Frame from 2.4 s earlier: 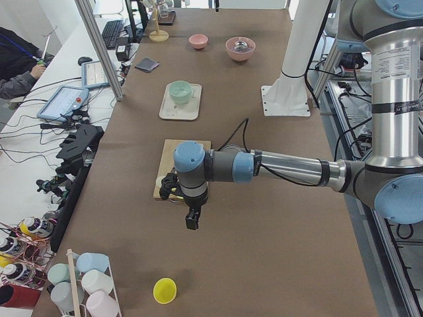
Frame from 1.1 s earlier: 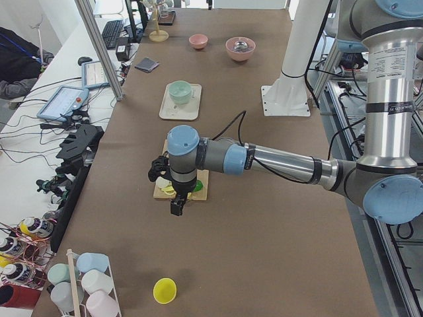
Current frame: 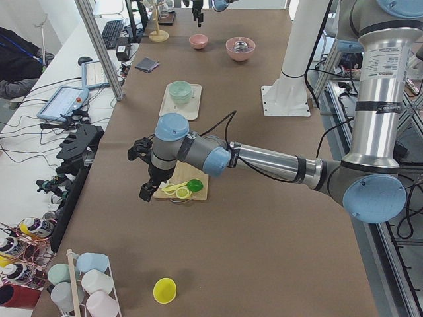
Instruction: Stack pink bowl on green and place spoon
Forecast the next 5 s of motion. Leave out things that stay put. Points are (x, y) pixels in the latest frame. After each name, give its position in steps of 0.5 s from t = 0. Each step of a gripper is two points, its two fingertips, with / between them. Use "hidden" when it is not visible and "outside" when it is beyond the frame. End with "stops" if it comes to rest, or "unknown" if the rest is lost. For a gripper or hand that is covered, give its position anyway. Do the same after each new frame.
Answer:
small pink bowl: (198, 42) (198, 42) (198, 42) (199, 42) (196, 45) (184, 55) (177, 67) (175, 79) (176, 82) (178, 85) (180, 88)
robot's right gripper: (201, 26)/(196, 20) (200, 34)/(198, 29) (200, 36)/(199, 32) (201, 37)/(199, 34) (197, 36)/(197, 35) (184, 45)/(184, 44) (178, 61)/(178, 60) (179, 73)/(179, 73) (181, 79)/(182, 79) stops

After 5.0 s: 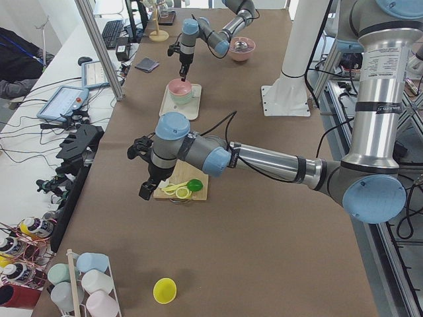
white spoon: hidden hidden hidden hidden hidden (190, 148) (190, 148) (190, 148) (189, 139) (186, 130) (182, 110)
robot's left gripper: (147, 197)/(162, 181) (147, 195)/(161, 177) (157, 178)/(163, 160) (168, 160)/(170, 144) (176, 154)/(177, 140) (179, 154)/(180, 143) (182, 152)/(182, 144) (183, 151)/(183, 146) (183, 148)/(183, 146) (181, 136)/(181, 134) (175, 110)/(175, 108)
robot's right gripper: (184, 81)/(184, 80) (179, 78)/(183, 74) (174, 61)/(177, 54) (176, 38)/(177, 32) (185, 23)/(185, 18) (192, 19)/(192, 13) (192, 18)/(192, 12) (192, 18)/(192, 12) (192, 18)/(192, 12) (196, 19)/(195, 12) (201, 17)/(200, 10)

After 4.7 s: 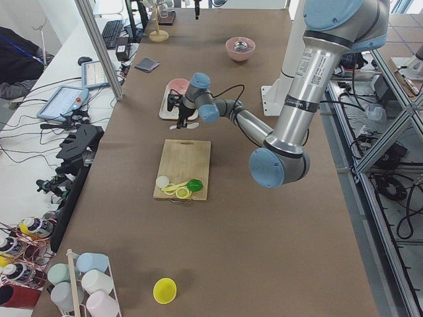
white spoon: (186, 126) (180, 100) (179, 88) (180, 87) (178, 90) stops
robot's left gripper: (178, 128)/(178, 125) (173, 102)/(173, 100) (173, 90)/(172, 88) (176, 88)/(176, 86) (178, 89)/(177, 83) (178, 96)/(179, 85) (162, 118)/(170, 108) (153, 163)/(166, 147) (170, 207)/(181, 186) (179, 230)/(189, 208) (180, 230)/(190, 208)
robot's right gripper: (198, 19)/(198, 12) (201, 17)/(201, 10) (203, 16)/(202, 10) (203, 16)/(202, 10) (203, 16)/(202, 10) (206, 17)/(205, 10) (210, 17)/(210, 10) (215, 11)/(214, 5) (218, 8)/(217, 2) stops

